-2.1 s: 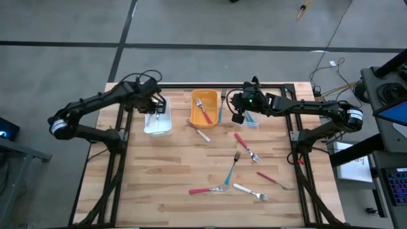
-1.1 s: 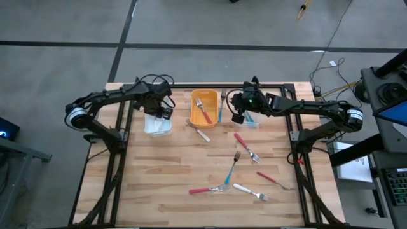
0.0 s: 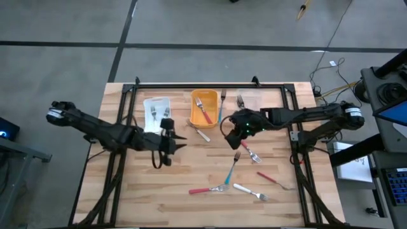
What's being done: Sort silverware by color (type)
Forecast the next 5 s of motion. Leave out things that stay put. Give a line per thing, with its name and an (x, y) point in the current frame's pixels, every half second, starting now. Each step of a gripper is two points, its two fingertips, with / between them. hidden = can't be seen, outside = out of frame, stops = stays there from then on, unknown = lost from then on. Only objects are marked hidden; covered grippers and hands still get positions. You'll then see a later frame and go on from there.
red-handled fork: (275, 181) (275, 181) (275, 181) (275, 181) (271, 180) (262, 175) (252, 167) (237, 145) (223, 122) (211, 104) (212, 105)
robot's left gripper: (187, 139)/(187, 143) (177, 124)/(178, 128) (177, 122)/(178, 127) (177, 122)/(178, 127) stops
robot's right gripper: (225, 138)/(226, 137) (250, 148)/(252, 147) (266, 173)/(269, 171) (263, 179)/(266, 173) (260, 178)/(263, 173) (259, 176)/(260, 176) (234, 159)/(234, 158) (197, 124)/(197, 123) (193, 108)/(193, 107) (195, 101)/(196, 100) (196, 104)/(196, 103)

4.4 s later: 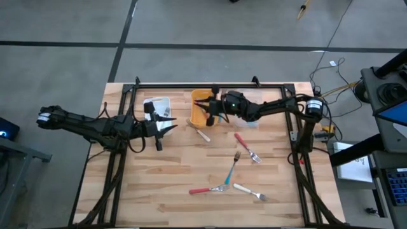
red-handled fork: (211, 104) (212, 104) (212, 105) (212, 104) (212, 104) (212, 104) (212, 102) (207, 108) (205, 111) stops
robot's left gripper: (176, 119)/(177, 124) (177, 119)/(178, 124) (177, 119)/(178, 124) (177, 119)/(178, 124) (177, 119)/(178, 124) (177, 119)/(178, 124) (177, 119)/(178, 124) (176, 118)/(178, 122) (182, 125)/(183, 129) (192, 121)/(194, 125) (205, 117)/(206, 121)
robot's right gripper: (195, 102)/(195, 101) (196, 103)/(196, 103) (197, 105)/(197, 103) (197, 104)/(198, 102) (197, 104)/(198, 102) (197, 105)/(198, 103) (200, 102)/(200, 100) (200, 106)/(201, 104) (213, 114)/(214, 112) (231, 125)/(231, 123) (233, 127)/(233, 125)

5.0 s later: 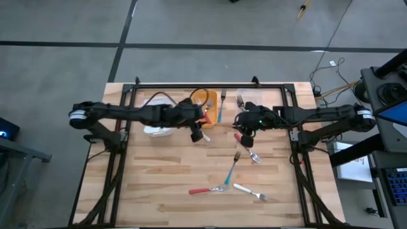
robot's left gripper: (205, 117)/(206, 121) (206, 106)/(208, 109) (202, 109)/(205, 114) (203, 109)/(207, 114) (202, 110)/(206, 115) (202, 111)/(205, 115) (202, 111)/(203, 112) (203, 110)/(204, 110) (199, 109)/(202, 113) (200, 112)/(205, 116) (200, 115)/(204, 119)
robot's right gripper: (233, 127)/(233, 125) (236, 112)/(236, 110) (238, 93)/(239, 91) (240, 83)/(241, 81) stops

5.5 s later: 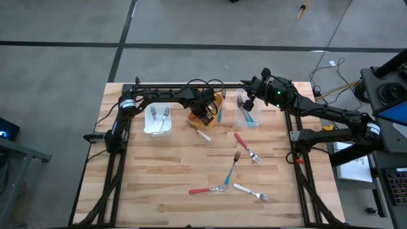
red-handled fork: (205, 110) (203, 105) (202, 99) (200, 94) (198, 89) (201, 91) (204, 93) (207, 97) (204, 97) (205, 102) (205, 107)
robot's left gripper: (202, 114)/(202, 115) (201, 109)/(202, 110) (194, 99)/(195, 101) (196, 97)/(197, 98) (195, 93)/(197, 94) (203, 92)/(205, 94) (204, 93)/(205, 95) (202, 93)/(206, 97) (194, 106)/(195, 113) (185, 106)/(186, 113) (185, 106)/(187, 113)
robot's right gripper: (239, 83)/(240, 81) (239, 83)/(240, 81) (229, 94)/(230, 92) (213, 93)/(215, 92) (208, 84)/(211, 79) (204, 85)/(208, 80) (207, 82)/(207, 82) (207, 83)/(207, 83) (200, 88)/(200, 88) (200, 94)/(200, 94) (200, 96)/(200, 96)

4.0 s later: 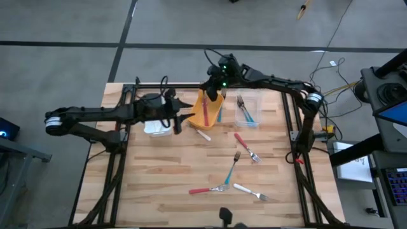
red-handled fork: (204, 97) (205, 102) (205, 107) (205, 111) (205, 111) (205, 111) (205, 111) (201, 108) stops
robot's left gripper: (194, 106)/(195, 113) (185, 106)/(186, 113) (185, 106)/(187, 113) (186, 107)/(187, 113) (189, 109)/(191, 115) (194, 109)/(195, 115) stops
robot's right gripper: (200, 88)/(200, 88) (200, 94)/(200, 94) (200, 96)/(200, 96) (199, 96)/(201, 94) (212, 106)/(213, 104) (221, 110)/(222, 107) (220, 110)/(221, 108) (216, 101)/(217, 98) (221, 102)/(222, 100) (218, 129)/(219, 126) (227, 154)/(229, 152)

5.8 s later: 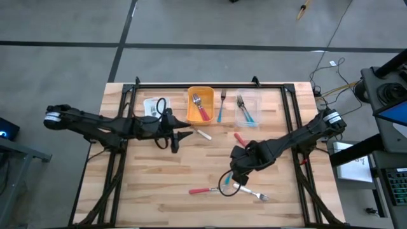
red-handled fork: (247, 148) (247, 148) (247, 148) (247, 148) (247, 148) (247, 148) (245, 146) (237, 142) (223, 141) (217, 139) (215, 138)
robot's left gripper: (191, 125)/(192, 131) (191, 126)/(192, 132) (191, 126)/(192, 132) (191, 126)/(192, 132) (191, 126)/(192, 132) (191, 126)/(192, 132) (193, 127)/(194, 133) (195, 130)/(197, 136) (206, 129)/(208, 135) (209, 137)/(210, 145) (207, 139)/(208, 144)
robot's right gripper: (241, 167)/(242, 164) (249, 162)/(251, 160) (253, 158)/(254, 155) (253, 156)/(256, 153) (248, 154)/(252, 148) (246, 151)/(250, 147) (246, 149)/(247, 148) (240, 142)/(240, 142) (223, 140)/(223, 139) (219, 139)/(219, 138) (217, 138)/(217, 137)

